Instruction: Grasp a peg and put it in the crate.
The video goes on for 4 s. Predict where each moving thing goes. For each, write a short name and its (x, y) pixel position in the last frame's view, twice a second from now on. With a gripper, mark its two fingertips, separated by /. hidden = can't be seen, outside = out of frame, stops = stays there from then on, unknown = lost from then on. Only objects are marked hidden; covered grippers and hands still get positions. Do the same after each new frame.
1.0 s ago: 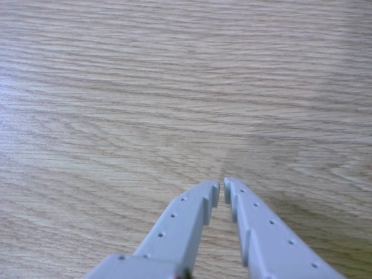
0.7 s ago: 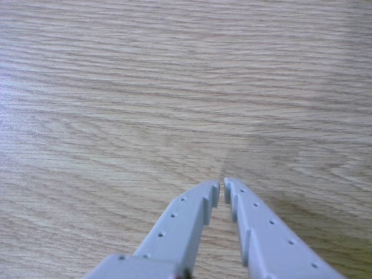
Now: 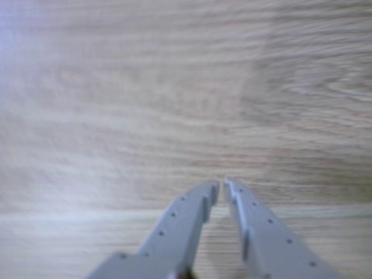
blue peg: hidden (221, 85) (193, 142) (200, 165) (211, 168) (215, 166) (215, 166) (215, 166) (211, 186)
white robot gripper: (217, 182)/(226, 179) (196, 180)/(226, 180) (165, 178)/(227, 180) (166, 177)/(226, 180) (191, 179)/(227, 179) (203, 179)/(226, 179) (203, 179)/(226, 178) (203, 180)/(226, 179) (198, 179)/(226, 179)

